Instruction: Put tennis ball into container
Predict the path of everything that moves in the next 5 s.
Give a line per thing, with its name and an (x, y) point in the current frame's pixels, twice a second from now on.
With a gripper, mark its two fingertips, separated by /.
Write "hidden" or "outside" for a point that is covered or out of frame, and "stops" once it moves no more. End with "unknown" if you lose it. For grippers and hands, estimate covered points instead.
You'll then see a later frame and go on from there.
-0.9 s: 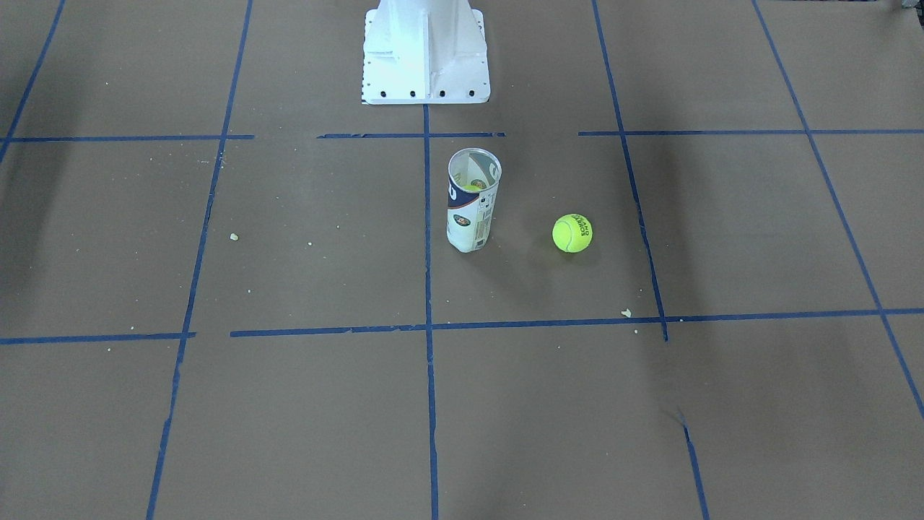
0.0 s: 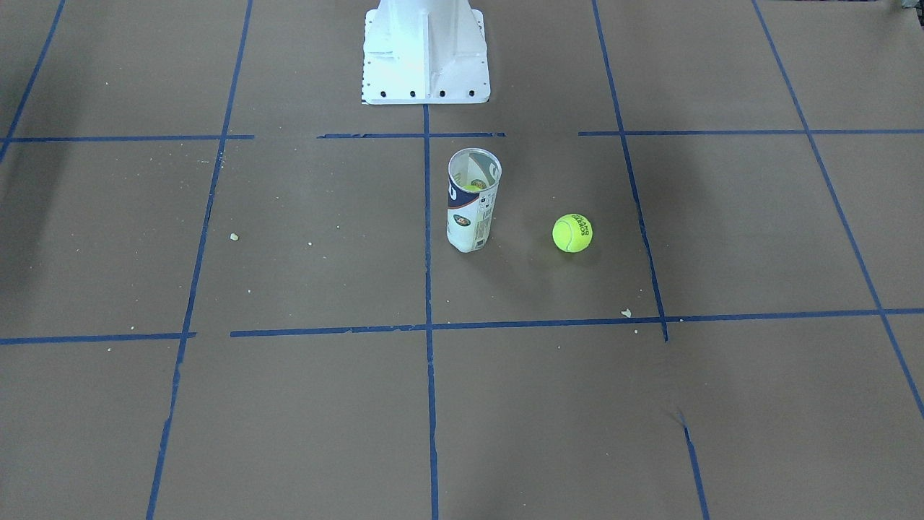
yellow tennis ball: (572, 233) (572, 233) (572, 233) (572, 233) (572, 233) (572, 233) (580, 226) (595, 214) (609, 203) (575, 176) (521, 143)
robot's left gripper: outside (882, 234)/(818, 227) (707, 237)/(650, 226) (623, 224)/(571, 220) (613, 235)/(564, 233) (603, 233)/(555, 230) (595, 238)/(549, 234) (588, 237)/(552, 233) (619, 213)/(581, 211) (623, 157)/(579, 157) (540, 142)/(496, 146)

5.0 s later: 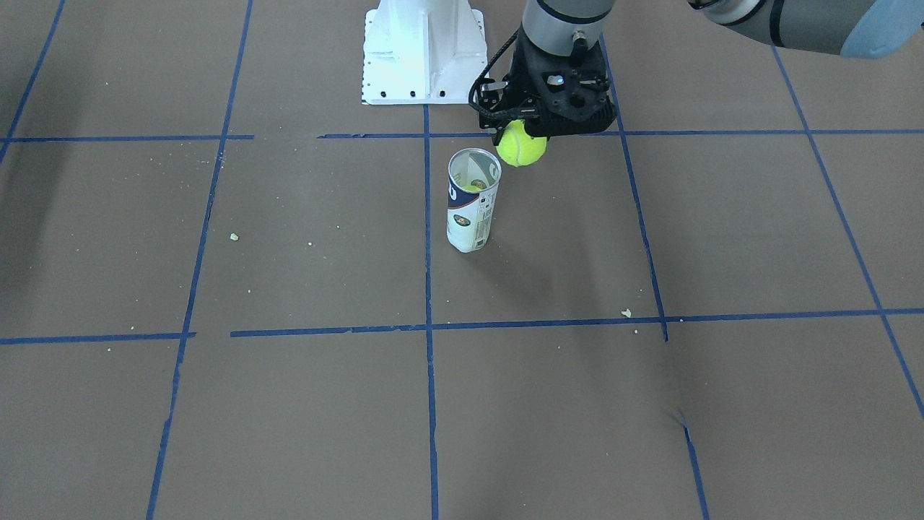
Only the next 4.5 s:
yellow tennis ball: (521, 143) (503, 156) (485, 170) (475, 178) stops
robot's left gripper: (540, 142)/(496, 146) (505, 152)/(463, 157) (503, 159)/(459, 163) (512, 152)/(451, 157) (577, 174)/(513, 169) (768, 242)/(698, 226) outside/(876, 221) outside outside outside

